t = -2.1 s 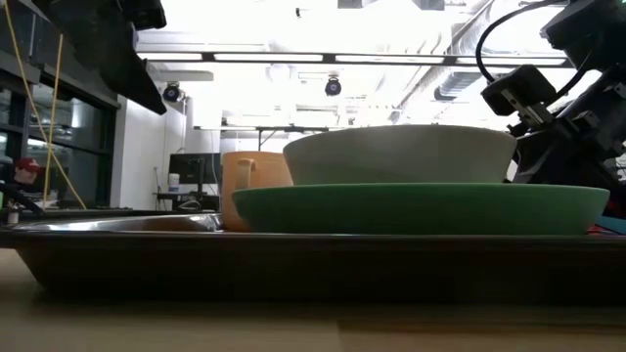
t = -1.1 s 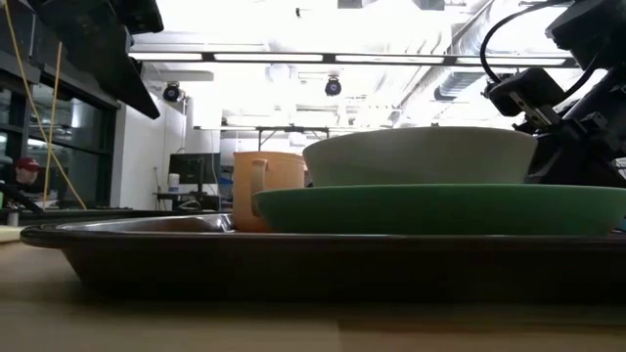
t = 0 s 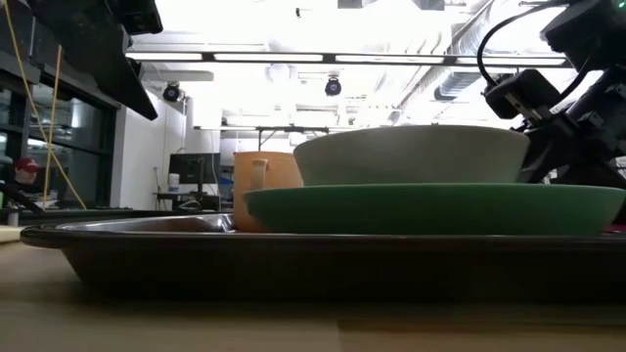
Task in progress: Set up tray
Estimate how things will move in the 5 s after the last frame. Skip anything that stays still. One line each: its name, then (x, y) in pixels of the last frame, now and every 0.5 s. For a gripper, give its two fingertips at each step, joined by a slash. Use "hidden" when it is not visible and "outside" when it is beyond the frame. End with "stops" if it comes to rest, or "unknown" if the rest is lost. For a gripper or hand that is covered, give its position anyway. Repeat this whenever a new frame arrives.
robot's left gripper: (157, 118)/(148, 105) (157, 118)/(147, 105) (156, 118)/(145, 103) (156, 118)/(146, 103) (151, 121)/(141, 108) stops
robot's right gripper: (513, 205)/(526, 219) (507, 196)/(521, 211) (469, 147)/(478, 161) (447, 116)/(450, 130) (470, 142)/(469, 153) (474, 148)/(470, 161) (474, 184)/(467, 193) (475, 207)/(468, 215) (474, 217)/(465, 222) (476, 227)/(468, 232) (474, 216)/(466, 223)

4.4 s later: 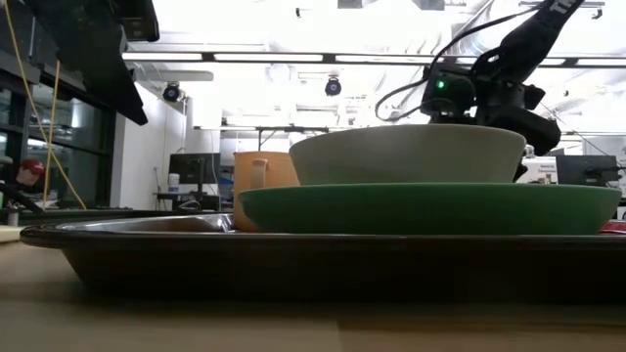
robot's right gripper: (473, 223)/(465, 228) (475, 218)/(467, 225) (474, 212)/(465, 220) (475, 210)/(467, 218) (473, 206)/(466, 215) (474, 203)/(467, 212) (470, 209)/(463, 218) (467, 211)/(461, 220) (474, 216)/(467, 224) (468, 221)/(466, 223) (465, 225)/(465, 225)

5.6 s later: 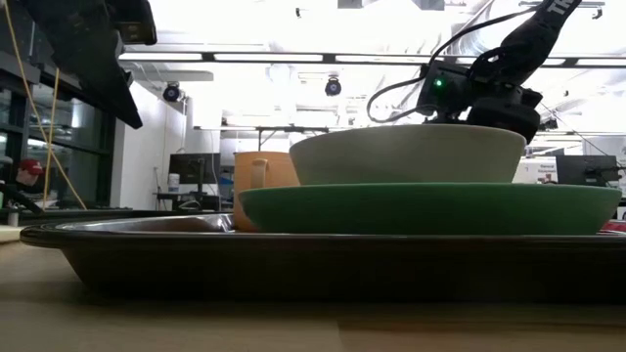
robot's right gripper: (465, 225)/(465, 225) (463, 221)/(463, 221) (466, 212)/(466, 212) (461, 202)/(461, 209) (462, 210)/(461, 225) (464, 217)/(462, 230) (463, 218)/(461, 228) (461, 223)/(461, 225) (461, 224)/(461, 224) (470, 227)/(470, 227) (473, 220)/(473, 220)

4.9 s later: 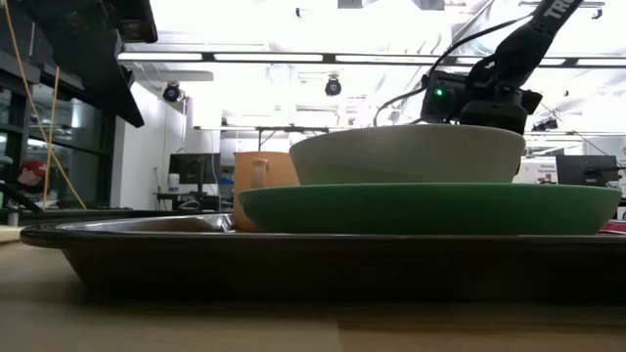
robot's right gripper: (473, 224)/(473, 224) (477, 208)/(477, 208) (478, 207)/(478, 207) (470, 193)/(467, 205) (464, 188)/(457, 205) (471, 205)/(461, 223) (468, 213)/(458, 231) (463, 222)/(458, 231) (459, 229)/(459, 229) (461, 223)/(461, 224) (474, 207)/(474, 207)

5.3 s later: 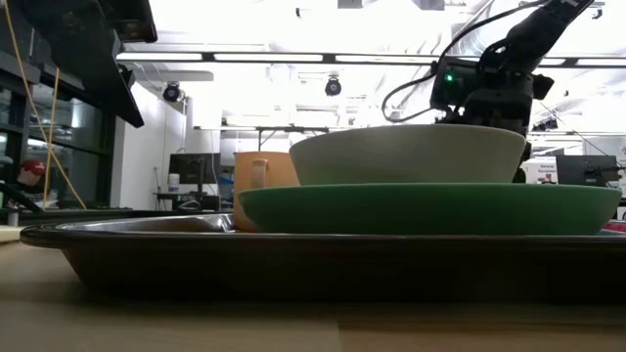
robot's right gripper: (483, 210)/(483, 210) (492, 215)/(492, 215) (503, 224)/(503, 224) (523, 226)/(523, 226) (507, 222)/(507, 222) (514, 237)/(514, 237) (510, 227)/(510, 227) (503, 224)/(503, 224) (504, 223)/(504, 223) (506, 221)/(508, 224) (515, 220)/(520, 227)

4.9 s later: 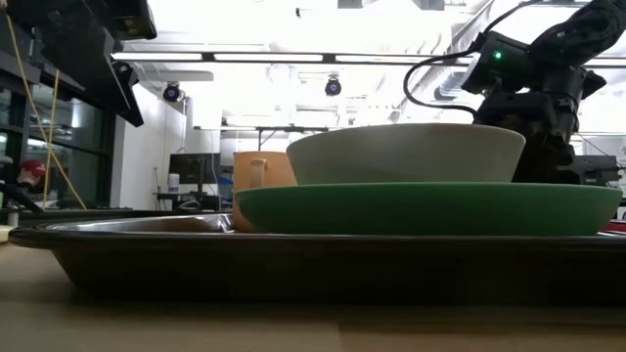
robot's left gripper: (143, 125)/(126, 111) (143, 125)/(126, 111) (143, 125)/(127, 111) (141, 125)/(123, 110) (116, 130)/(100, 104) (103, 133)/(102, 102) (59, 156)/(71, 137) (45, 178)/(58, 170) (67, 191)/(83, 187) (55, 192)/(76, 186) (29, 197)/(72, 191)
robot's right gripper: (511, 219)/(516, 226) (517, 221)/(522, 228) (520, 212)/(525, 219) (487, 169)/(492, 177) (471, 148)/(474, 157) (467, 152)/(470, 159) (458, 151)/(461, 158) (451, 145)/(454, 152) stops

